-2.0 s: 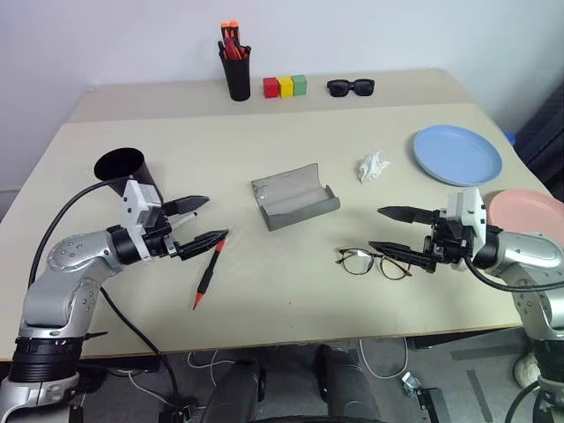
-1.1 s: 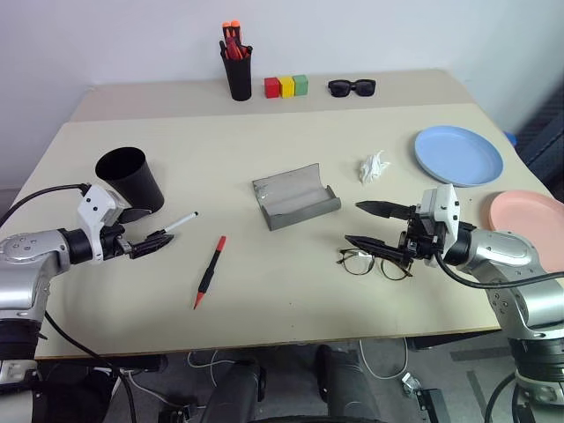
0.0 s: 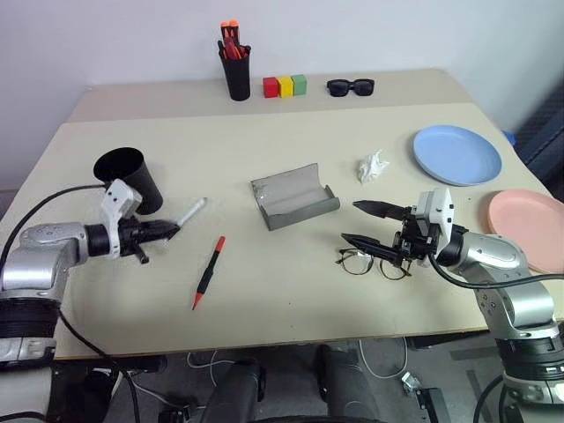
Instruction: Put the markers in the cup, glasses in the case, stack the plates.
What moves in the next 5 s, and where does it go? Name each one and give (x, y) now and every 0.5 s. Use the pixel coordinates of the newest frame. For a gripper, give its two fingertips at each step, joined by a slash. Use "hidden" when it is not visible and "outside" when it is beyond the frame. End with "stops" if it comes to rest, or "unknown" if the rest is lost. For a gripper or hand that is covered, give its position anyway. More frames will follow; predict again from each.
white marker: (185, 219) (160, 133) (87, 114) (108, 129) hidden hidden hidden hidden hidden hidden hidden
red and black marker: (209, 272) (209, 272) (209, 272) (209, 272) (209, 272) (209, 272) (209, 272) (208, 272) (201, 239) (166, 111) (100, 100)
left gripper: (178, 226)/(180, 229) (158, 146)/(161, 150) (91, 127)/(95, 128) (108, 141)/(115, 141) (97, 132)/(139, 138) (159, 186)/(198, 199) (186, 253)/(219, 266) (200, 266)/(226, 279) (202, 238)/(207, 240) (163, 117)/(170, 118) (98, 108)/(112, 109)
right gripper: (352, 204)/(341, 234) (352, 197)/(340, 228) (351, 193)/(338, 224) (352, 180)/(341, 212) (352, 181)/(340, 212) (357, 189)/(351, 226) (358, 194)/(352, 234) (357, 193)/(348, 233) (359, 192)/(349, 231) (359, 189)/(348, 228) (358, 186)/(347, 225)

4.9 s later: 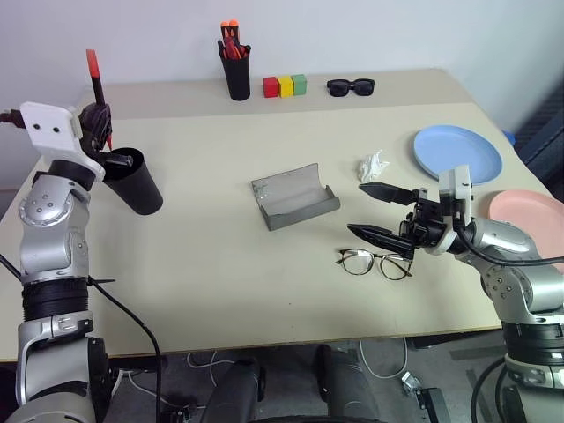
red and black marker: (100, 100) hidden (121, 182) stops
gray glasses case: (294, 197) (294, 197) (294, 197) (294, 197) (296, 207) (267, 218) (260, 227) stops
thin-framed eyeglasses: (375, 263) (375, 263) (375, 263) (375, 263) (375, 263) (375, 263) (375, 263) (375, 263) (377, 261) (351, 236) (281, 177)
left gripper: (97, 105)/(106, 105) (101, 118)/(138, 124) (204, 150)/(237, 165) (298, 193)/(319, 215) (305, 222)/(311, 230) (271, 236)/(274, 240) (268, 220)/(273, 247) (246, 214)/(254, 253) (235, 214)/(245, 256) (224, 215)/(237, 256) (194, 218)/(212, 253)
right gripper: (358, 186)/(347, 226) (358, 185)/(347, 224) (365, 185)/(354, 222) (372, 185)/(358, 223) (374, 177)/(357, 216) (371, 177)/(354, 216) (372, 199)/(360, 240) (376, 224)/(369, 261) (378, 242)/(375, 263) (350, 227)/(350, 231) (285, 170)/(285, 175)

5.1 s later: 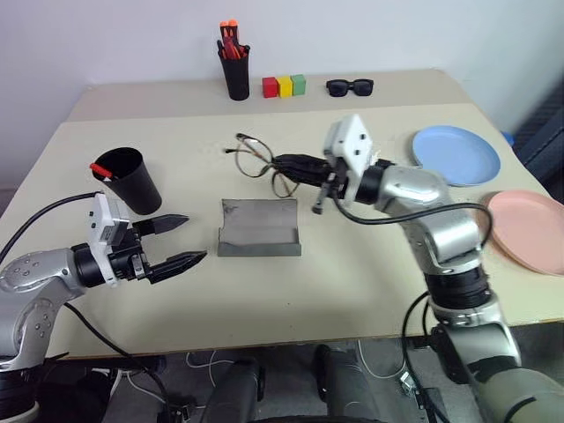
red and black marker: (121, 182) (113, 183) (113, 183) (113, 183) (107, 186) (106, 186) (106, 186) (106, 186) (107, 185) (113, 183) (113, 183)
thin-framed eyeglasses: (267, 166) (238, 209) (255, 227) (260, 229) stops
pink plate: (536, 231) (530, 228) (530, 228) (530, 228) (526, 225) (525, 225) (525, 225) (525, 225) (526, 225) (531, 228) (531, 228)
left gripper: (189, 219)/(207, 253) (192, 219)/(212, 254) (193, 222)/(211, 257) (194, 222)/(213, 257) (200, 218)/(219, 254) (202, 221)/(220, 256) (200, 226)/(219, 261) (201, 204)/(223, 236) (203, 170)/(224, 191) (233, 179)/(235, 181) (236, 195)/(241, 201)
right gripper: (272, 159)/(271, 164) (242, 202)/(241, 206) (256, 221)/(256, 225) (262, 188)/(246, 224) (287, 167)/(281, 177) (283, 174)/(280, 178) (274, 189)/(271, 193) (281, 173)/(277, 184) (305, 204)/(295, 240) (310, 217)/(301, 256) (312, 205)/(300, 243)

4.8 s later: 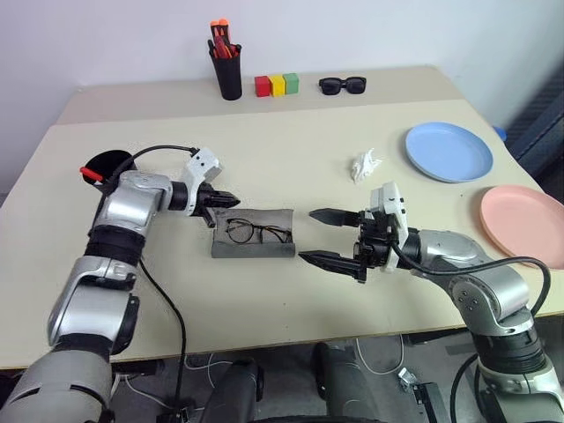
red and black marker: (113, 183) (113, 183) (113, 183) (113, 183) (113, 183) (113, 183) (113, 183) (106, 186) (99, 189) stops
gray glasses case: (253, 234) (255, 240) (256, 243) (256, 243) (256, 243) (256, 243) (256, 243) (251, 244) stops
pink plate: (531, 228) (531, 228) (531, 228) (531, 228) (532, 227) (538, 196) (492, 151) (450, 141) (444, 147) stops
crumpled white tissue: (367, 166) (367, 166) (367, 166) (367, 166) (367, 166) (367, 166) (367, 166) (362, 165) (362, 161) (389, 144) (415, 127)
left gripper: (238, 199)/(241, 202) (234, 189)/(242, 200) (232, 178)/(244, 202) (234, 175)/(248, 205) stops
right gripper: (308, 213)/(298, 254) (318, 192)/(303, 228) (412, 178)/(385, 199) (485, 192)/(454, 209) (487, 212)/(471, 225) (492, 190)/(486, 197) (452, 154)/(448, 159) (411, 134)/(392, 143) (393, 128)/(362, 142) (407, 124)/(386, 134) (420, 120)/(411, 126)

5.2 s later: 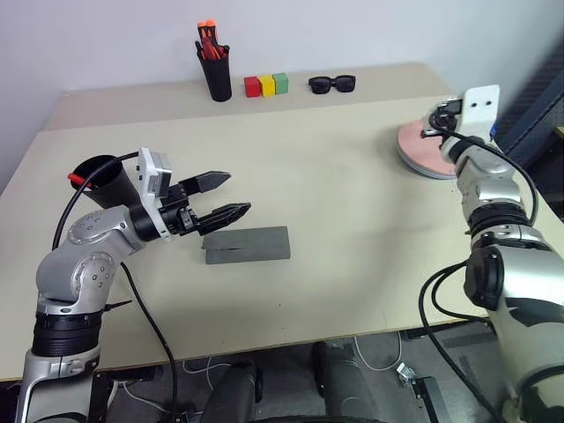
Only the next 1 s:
crumpled white tissue: (441, 116) (432, 160) (438, 165)
left gripper: (232, 175)/(251, 204) (233, 176)/(252, 205) (213, 197)/(234, 229)
right gripper: (444, 110)/(437, 116) (451, 115)/(410, 121) (357, 164)/(350, 203)

